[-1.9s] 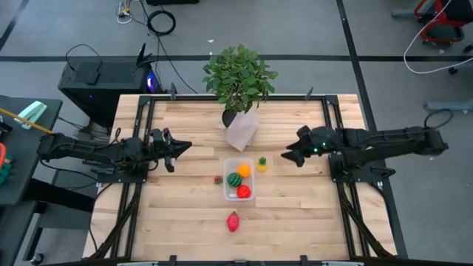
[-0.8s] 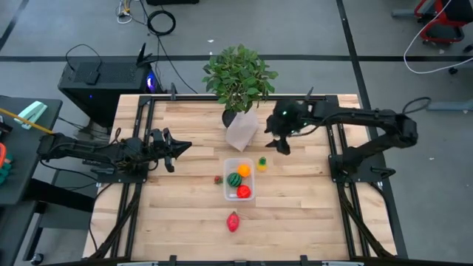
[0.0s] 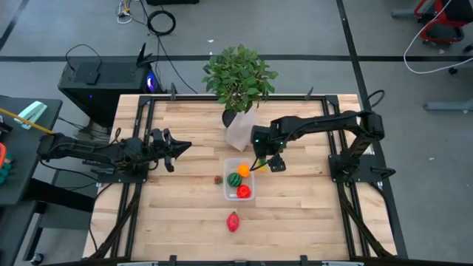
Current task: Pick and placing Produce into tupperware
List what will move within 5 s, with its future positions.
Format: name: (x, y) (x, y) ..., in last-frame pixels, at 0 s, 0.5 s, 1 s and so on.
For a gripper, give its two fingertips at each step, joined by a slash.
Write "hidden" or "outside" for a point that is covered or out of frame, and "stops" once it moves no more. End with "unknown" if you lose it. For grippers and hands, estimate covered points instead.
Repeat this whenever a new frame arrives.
yellow toy pineapple: (262, 165) (262, 165) (262, 165) hidden hidden hidden hidden (266, 160) (266, 169) (268, 174) (272, 173)
robot's right gripper: (269, 164)/(266, 151) (266, 166)/(263, 153) (263, 168)/(261, 155) (262, 169)/(259, 157) (261, 171)/(259, 159) (262, 171)/(260, 161) (263, 170)/(262, 161) (269, 166)/(268, 158) (272, 165)/(271, 156) (263, 167)/(261, 159) (276, 170)/(275, 162)

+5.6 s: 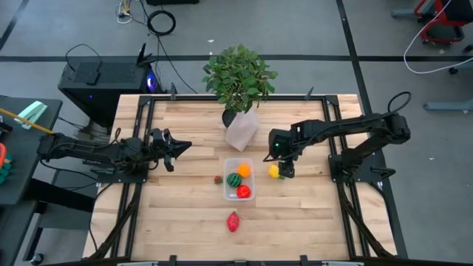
yellow toy pineapple: (276, 172) (275, 172) (275, 171) (275, 170) (274, 170) (276, 167) (275, 158) (261, 158) (250, 161) (242, 163) (234, 162)
robot's right gripper: (280, 171)/(281, 161) (274, 172)/(278, 158) (272, 175)/(276, 161) (274, 179)/(280, 166) (273, 178)/(278, 168) (274, 177)/(278, 168) (279, 166)/(281, 157) (263, 166)/(264, 155) (255, 167)/(255, 156) (245, 172)/(246, 161) (236, 169)/(236, 159)

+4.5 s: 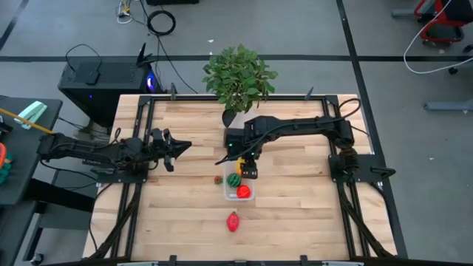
robot's right gripper: (245, 172)/(246, 161) (236, 169)/(236, 159) (237, 172)/(238, 163) (237, 172)/(237, 162) (236, 173)/(237, 162) (239, 172)/(240, 161) (248, 177)/(248, 170) (249, 199)/(254, 192) (260, 237)/(267, 233) outside/(293, 263) outside

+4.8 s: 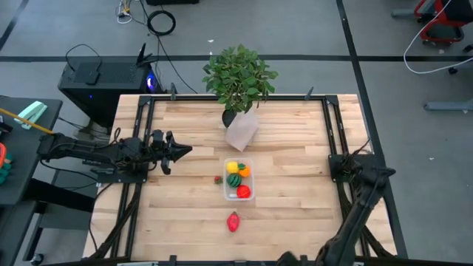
robot's right gripper: outside outside (220, 222)/(220, 222) (236, 214)/(236, 214) (228, 231)/(228, 231) (233, 225)/(234, 225) (228, 226)/(233, 225) (229, 223)/(240, 221) (232, 226)/(243, 225) (229, 227)/(240, 226) (226, 225)/(237, 224)

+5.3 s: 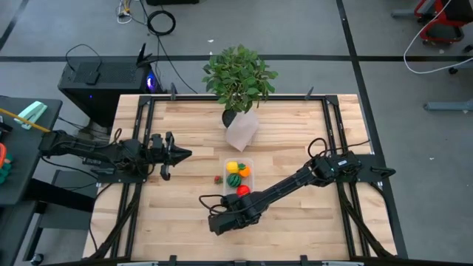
pink toy dragon fruit: hidden (232, 221) (232, 221) (232, 222) (231, 223) (234, 217) (237, 209) (238, 200) (238, 195) (238, 191) (237, 191)
robot's right gripper: (222, 225)/(233, 223) (221, 224)/(237, 221) (224, 222)/(240, 219) (222, 225)/(237, 223) (224, 225)/(234, 224) (221, 224)/(232, 222) (226, 218)/(238, 216) (228, 187)/(240, 186) (231, 189)/(242, 188) stops

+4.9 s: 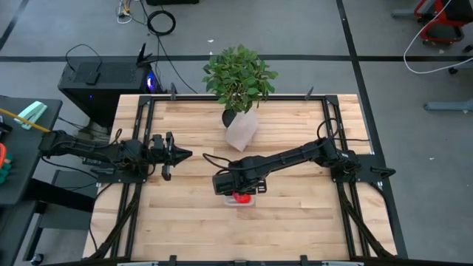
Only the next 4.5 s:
robot's left gripper: (193, 152)/(193, 154) (193, 152)/(193, 154) (193, 152)/(193, 154) (193, 152)/(193, 154) (193, 152)/(193, 154) (193, 153)/(193, 154) (192, 147)/(192, 148) (191, 145)/(191, 145) (191, 142)/(191, 143) (185, 133)/(185, 134)
robot's right gripper: (232, 192)/(243, 191) (232, 192)/(243, 191) (228, 192)/(240, 191) (227, 191)/(241, 190) (231, 190)/(237, 190) (228, 167)/(228, 167) (233, 133)/(233, 133) (240, 116)/(240, 116) (276, 104)/(276, 104) (287, 105)/(287, 105)

